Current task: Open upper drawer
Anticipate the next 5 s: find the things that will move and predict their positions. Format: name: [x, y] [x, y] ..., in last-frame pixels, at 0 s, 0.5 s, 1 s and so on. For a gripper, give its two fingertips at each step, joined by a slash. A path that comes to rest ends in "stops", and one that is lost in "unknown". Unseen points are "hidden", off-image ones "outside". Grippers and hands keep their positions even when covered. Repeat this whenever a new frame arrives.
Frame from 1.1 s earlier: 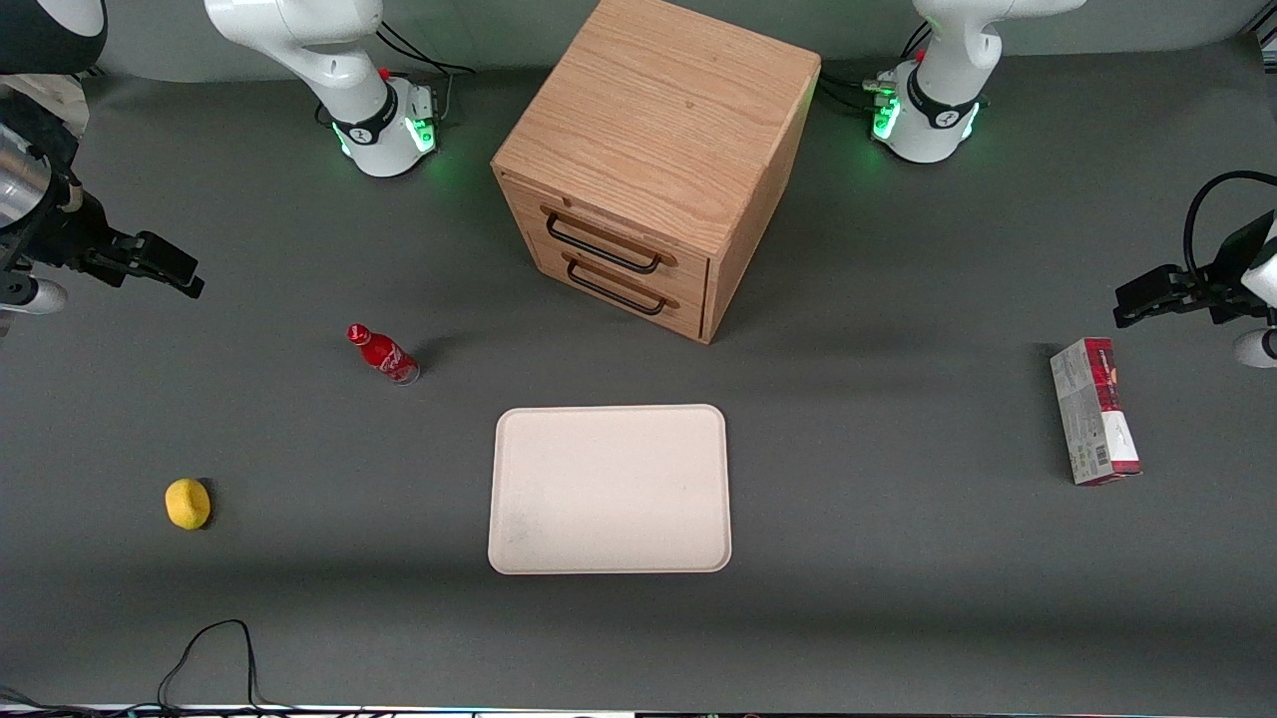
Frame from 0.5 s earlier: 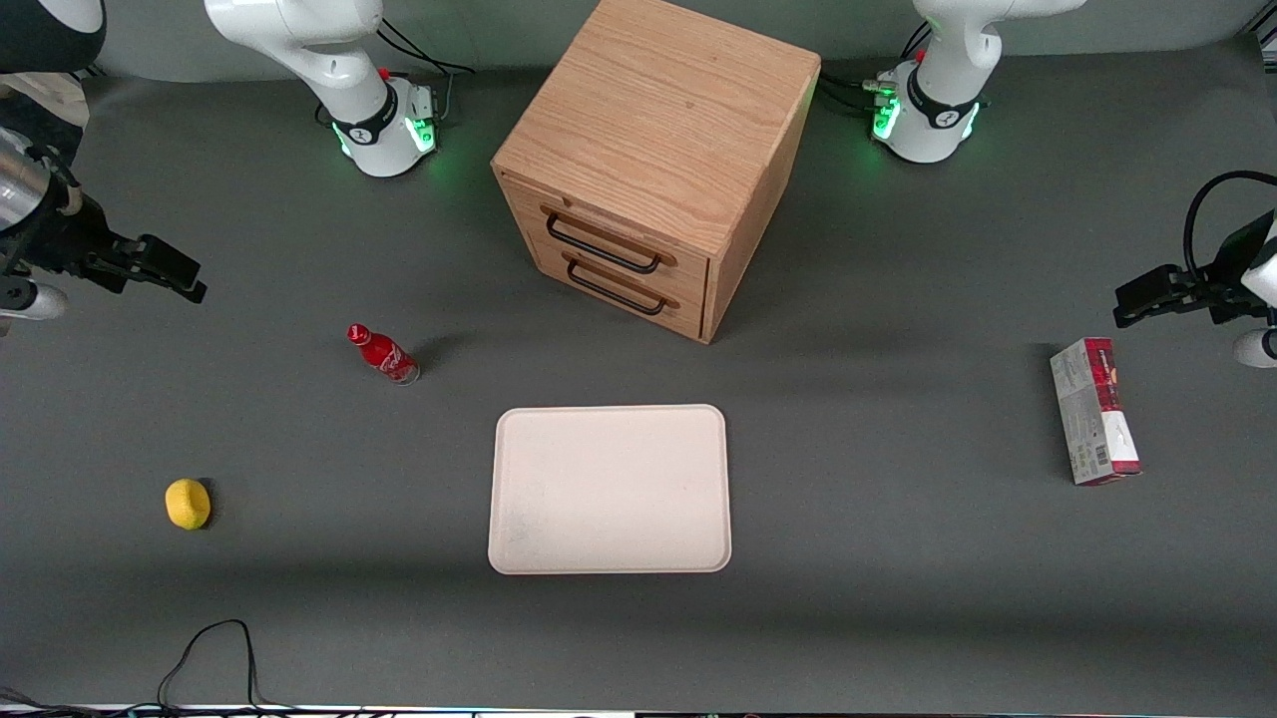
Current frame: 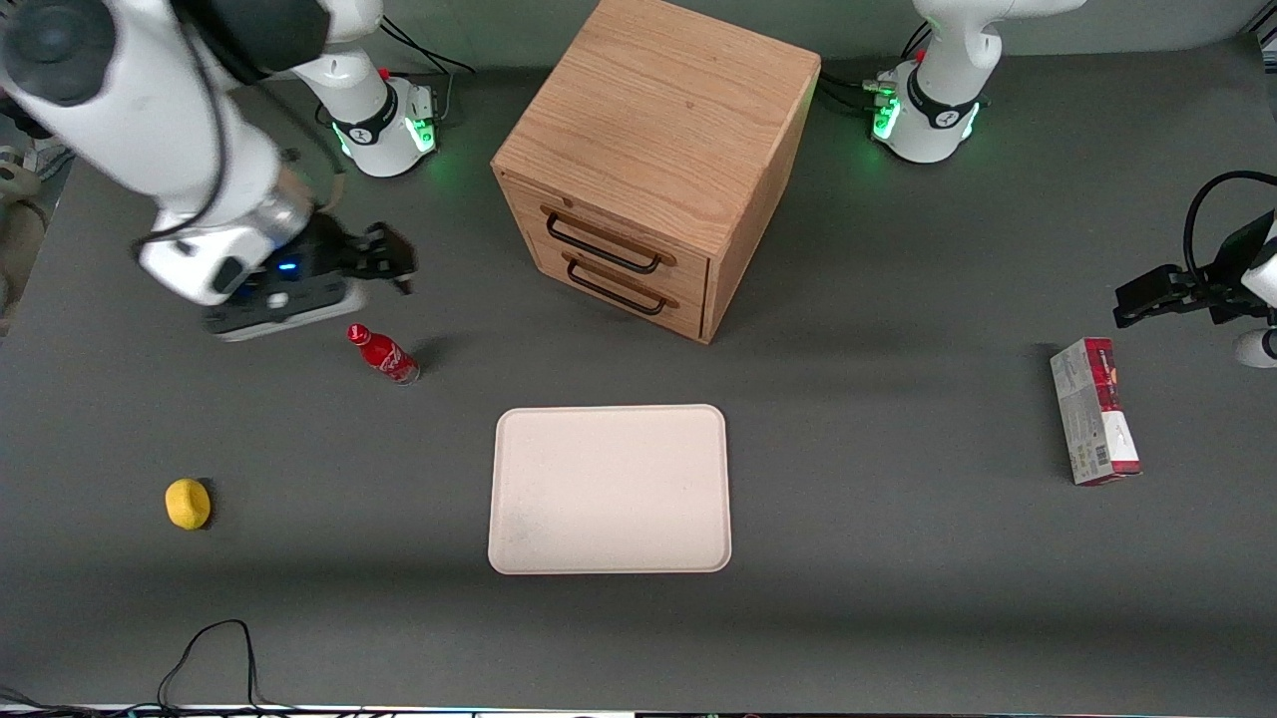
wooden upper drawer with black handle: [651, 172] [651, 172] [651, 172] [651, 172] [650, 172] [649, 175] [633, 200] [609, 236] [586, 270] [565, 299] [558, 310]
gripper: [328, 309]/[404, 289] [514, 264]/[567, 215] [560, 270]/[598, 214] [569, 281]/[600, 226] [568, 292]/[596, 238] [565, 302]/[591, 248] [545, 335]/[573, 281] [516, 381]/[544, 326] [483, 420]/[514, 364] [463, 439]/[496, 384] [457, 459]/[492, 403]

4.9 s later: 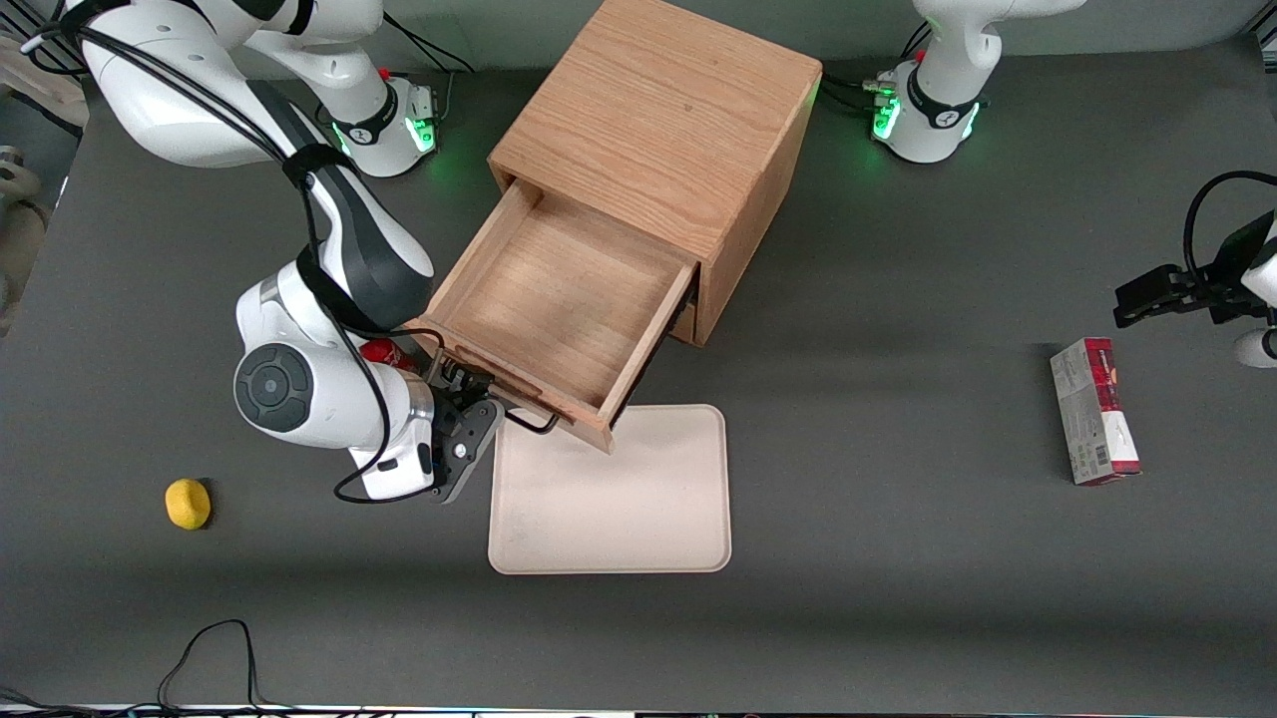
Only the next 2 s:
gripper: [458, 456]/[491, 400] [460, 458]/[497, 401] [335, 454]/[396, 402] [182, 367]/[258, 352] [173, 275]/[247, 268]

